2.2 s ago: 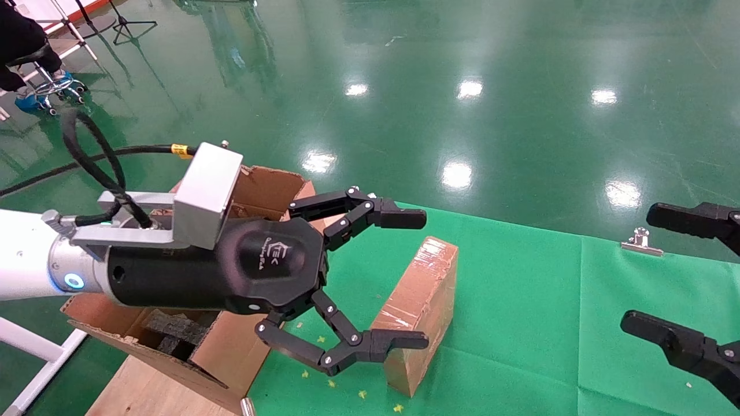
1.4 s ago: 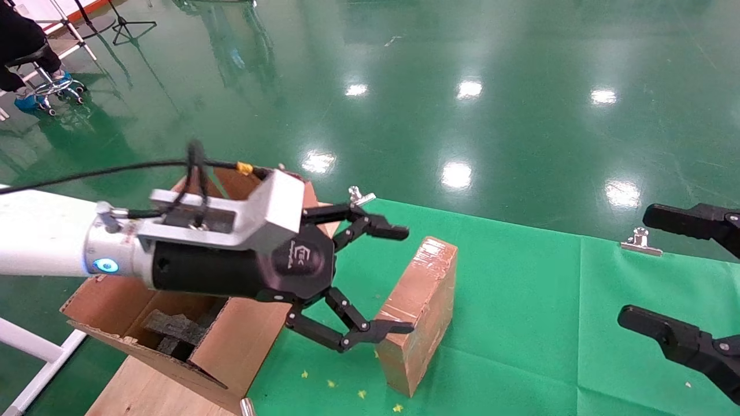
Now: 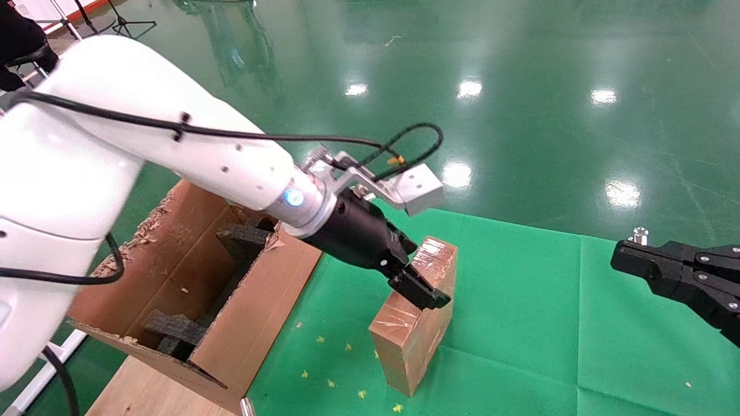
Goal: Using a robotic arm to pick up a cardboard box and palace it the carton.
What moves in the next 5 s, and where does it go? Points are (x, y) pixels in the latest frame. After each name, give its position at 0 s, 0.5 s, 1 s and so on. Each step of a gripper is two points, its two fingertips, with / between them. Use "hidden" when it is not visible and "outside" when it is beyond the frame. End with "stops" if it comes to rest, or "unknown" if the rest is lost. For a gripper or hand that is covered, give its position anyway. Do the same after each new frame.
small taped cardboard box: (416, 315) (416, 315) (416, 315) (412, 315) (408, 310) (330, 141) (177, 164) (166, 228) (165, 258) (177, 273) (176, 270)
robot's left gripper: (441, 301)/(420, 254) (439, 311)/(416, 266) (438, 311)/(415, 266) (438, 309)/(418, 270) (429, 277)/(417, 255) (324, 120)/(315, 111) (194, 147)/(185, 140) (164, 211)/(156, 207) (162, 232)/(155, 229) (180, 253)/(174, 250) (181, 254)/(174, 251)
robot's right gripper: (729, 294)/(732, 284) (730, 292)/(731, 286) (730, 293)/(732, 285) (729, 308)/(739, 273) (739, 338)/outside outside stops

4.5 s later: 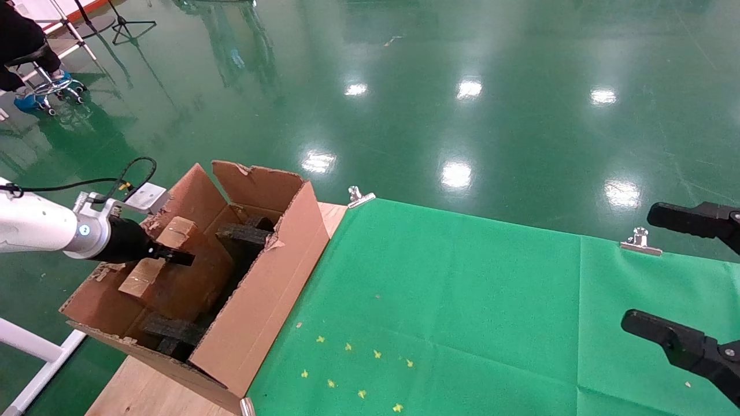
small taped cardboard box: (177, 273) (176, 270) (202, 290) (213, 298) (213, 298) (213, 298) (213, 298) (213, 298) hidden (213, 298) (213, 298)
robot's left gripper: (180, 253)/(174, 250) (181, 254)/(174, 251) (184, 253)/(169, 246) (200, 210)/(174, 197) (203, 192)/(172, 173) (260, 196)/(235, 172) (321, 213)/(302, 178) (373, 251)/(362, 196) (404, 330)/(407, 235) (406, 358)/(414, 248) (406, 349)/(412, 244)

